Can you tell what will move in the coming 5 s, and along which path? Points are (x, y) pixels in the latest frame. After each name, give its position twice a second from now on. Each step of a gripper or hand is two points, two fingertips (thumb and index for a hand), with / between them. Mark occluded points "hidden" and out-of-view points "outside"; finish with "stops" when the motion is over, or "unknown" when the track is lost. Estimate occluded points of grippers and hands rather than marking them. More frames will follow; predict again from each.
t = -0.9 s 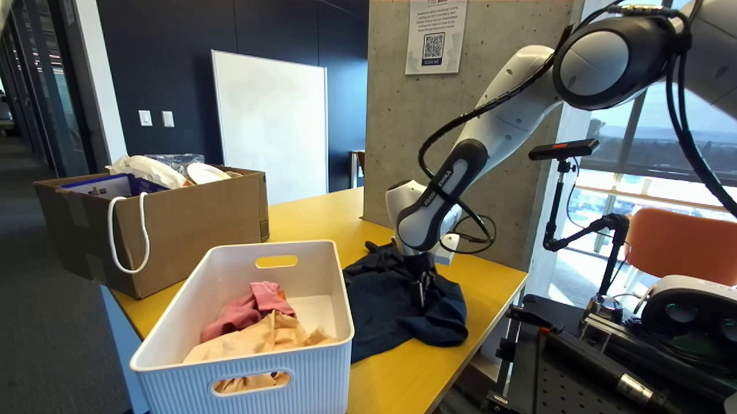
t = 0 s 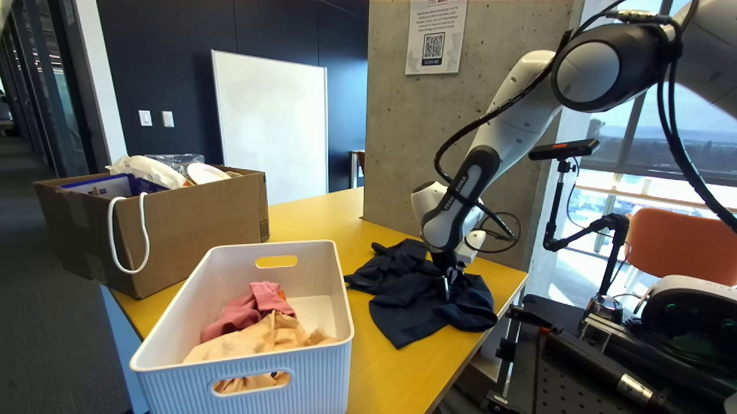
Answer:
human hand: outside outside (730, 228)/(724, 236) (736, 233)/(731, 241) outside outside outside (724, 233)/(715, 243) (718, 234)/(707, 245) (710, 230)/(698, 239) (713, 234)/(701, 244)
gripper: (462, 285)/(453, 304) (456, 260)/(446, 277) (438, 241)/(422, 253) (409, 239)/(387, 244) (390, 263)/(365, 264) (392, 273)/(367, 272) (383, 277)/(371, 277) (377, 272)/(376, 272) (374, 249)/(373, 249) (366, 225)/(366, 225) (365, 207)/(365, 207)

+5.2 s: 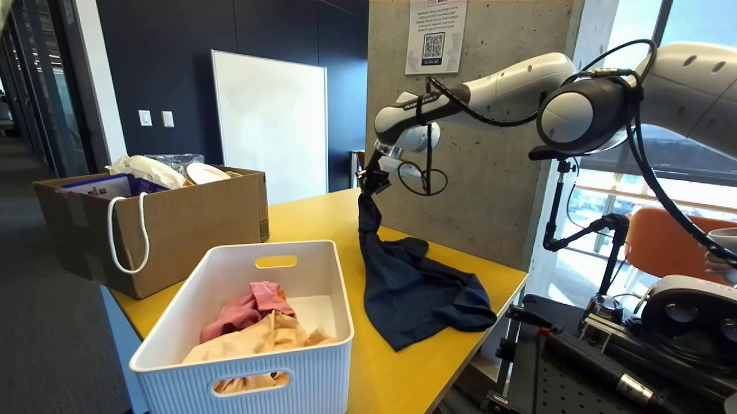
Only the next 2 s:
human hand: (716, 238)/(705, 250) (723, 226)/(712, 235) (729, 213)/(719, 221) outside outside
gripper: (363, 202)/(363, 202) (351, 200)/(351, 200) (361, 197)/(351, 198) (376, 193)/(356, 196) (399, 183)/(380, 187)

